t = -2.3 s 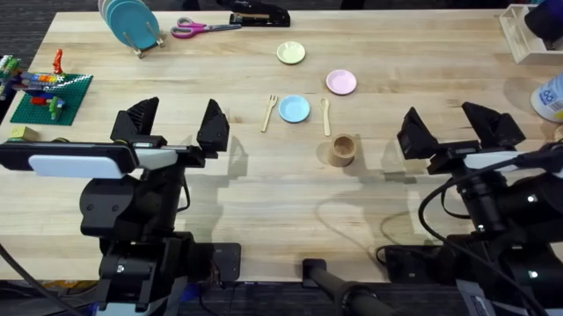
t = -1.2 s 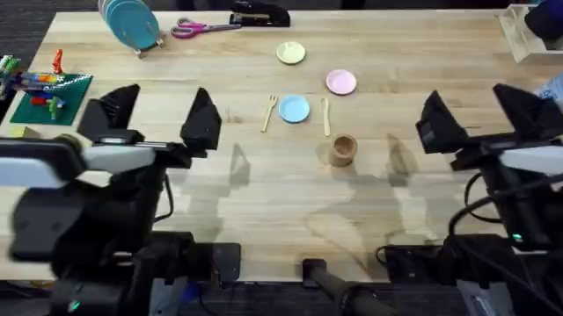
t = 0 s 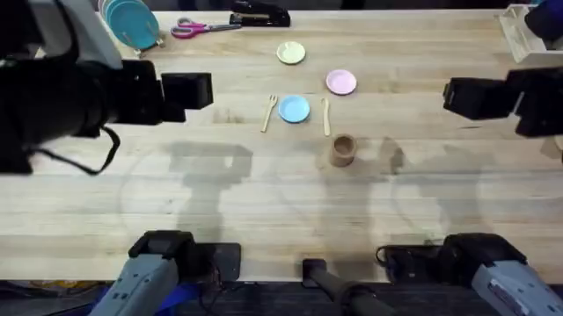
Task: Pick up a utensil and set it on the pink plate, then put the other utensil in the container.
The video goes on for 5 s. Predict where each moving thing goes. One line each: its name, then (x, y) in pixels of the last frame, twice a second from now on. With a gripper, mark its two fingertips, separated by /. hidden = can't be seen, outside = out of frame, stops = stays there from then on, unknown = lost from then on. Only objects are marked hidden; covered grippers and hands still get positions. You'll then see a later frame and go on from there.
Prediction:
wooden fork: (269, 113) (269, 113) (269, 113) (269, 113) (269, 113) (269, 113) (269, 113) (269, 113) (269, 113) (267, 110) (262, 95)
robot's left gripper: (130, 83)/(190, 84) (151, 83)/(204, 89) (157, 74)/(210, 80) (204, 79)/(248, 95) (232, 88)/(267, 103) (237, 96)/(270, 107) (240, 101)/(273, 111) (239, 101)/(272, 111) (242, 102)/(272, 112) (253, 106)/(263, 109) (260, 107)/(260, 107)
robot's right gripper: (446, 84)/(506, 81) (414, 91)/(466, 84) stops

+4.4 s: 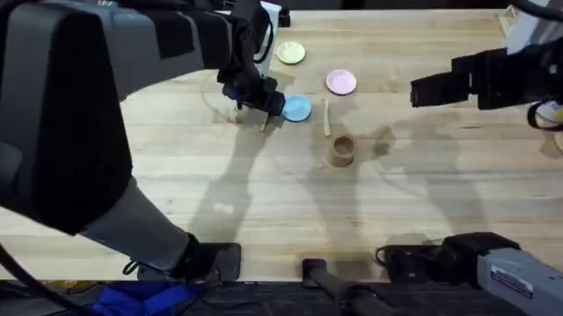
wooden fork: (267, 112) (263, 98) (259, 84) (254, 69) (284, 72) (313, 75) (343, 78) (344, 77) (342, 78) (339, 79) (338, 80)
robot's left gripper: (248, 105)/(266, 110) (260, 107)/(260, 107) (257, 109)/(257, 109) (254, 60)/(254, 61) (304, 25)/(304, 25) (331, 53)/(331, 53) (342, 74)/(342, 74) (343, 72)/(343, 72) (341, 78)/(341, 78) (330, 71)/(351, 84) (327, 66)/(355, 83)

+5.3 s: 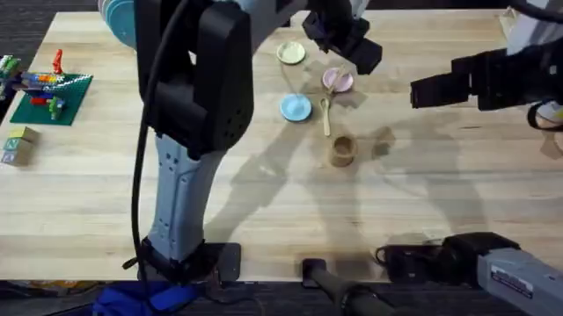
robot's left gripper: (325, 50)/(356, 66) (304, 33)/(341, 48) (275, 33)/(316, 49) (213, 75)/(258, 88) (187, 96)/(237, 108) (197, 92)/(244, 111) (244, 110)/(270, 157) (247, 118)/(268, 169) stops
robot's right gripper: (411, 94)/(463, 86) (411, 94)/(463, 85) (411, 94)/(463, 85) (411, 86)/(463, 79) (381, 89)/(426, 84) (347, 89)/(390, 77) (331, 89)/(372, 77) (337, 86)/(378, 75) (336, 86)/(377, 75) (331, 84)/(372, 75) (319, 88)/(359, 79)

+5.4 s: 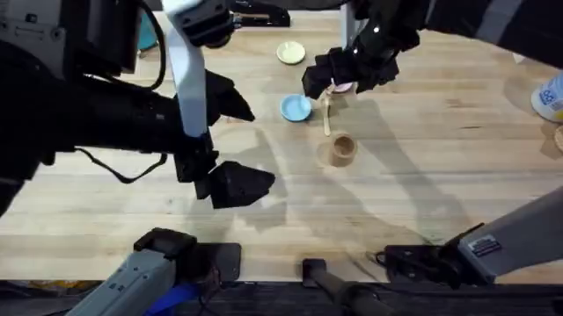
wooden spoon: (326, 116) (326, 116) (326, 116) (326, 116) (326, 116) (329, 115) (331, 115) (333, 115) (342, 103) (368, 71) (394, 40)
robot's right gripper: (313, 93)/(351, 87) (310, 103)/(347, 98) (309, 110)/(345, 105) (308, 113)/(343, 108) (315, 111)/(339, 107) (322, 109)/(330, 108) (326, 108)/(326, 108) (328, 110)/(328, 110) (338, 94)/(338, 94) (367, 65)/(367, 65) (388, 28)/(389, 28)

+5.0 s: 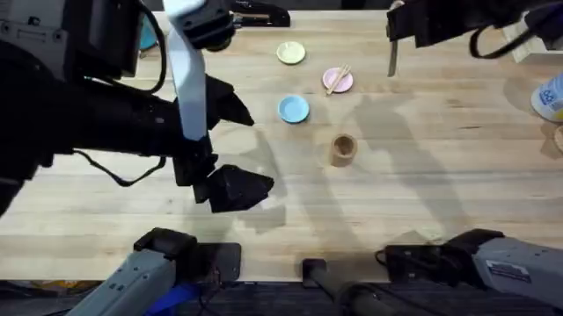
wooden spoon: (394, 40) (371, 45) (349, 50) (345, 79) (346, 101) (344, 113) (342, 124) (340, 134) (338, 137) stops
robot's right gripper: (388, 28)/(389, 28) (362, 34)/(362, 34) (343, 46)/(343, 45) (340, 80)/(340, 79) (341, 108)/(341, 107) (339, 126)/(339, 125) (335, 127)/(335, 126) (336, 132)/(336, 132) (336, 135)/(337, 132) (332, 153)/(342, 114) (334, 146)/(347, 105)

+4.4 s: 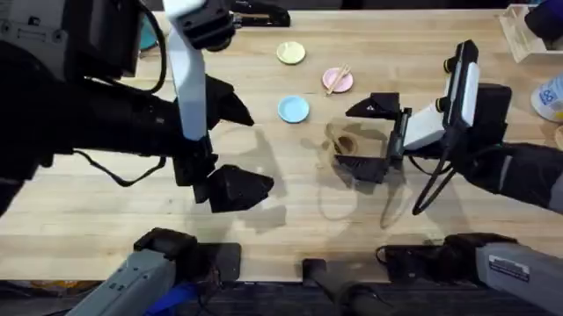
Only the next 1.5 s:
robot's right gripper: (332, 153)/(342, 114) (333, 149)/(344, 108) (340, 152)/(354, 111) (358, 129)/(378, 98)

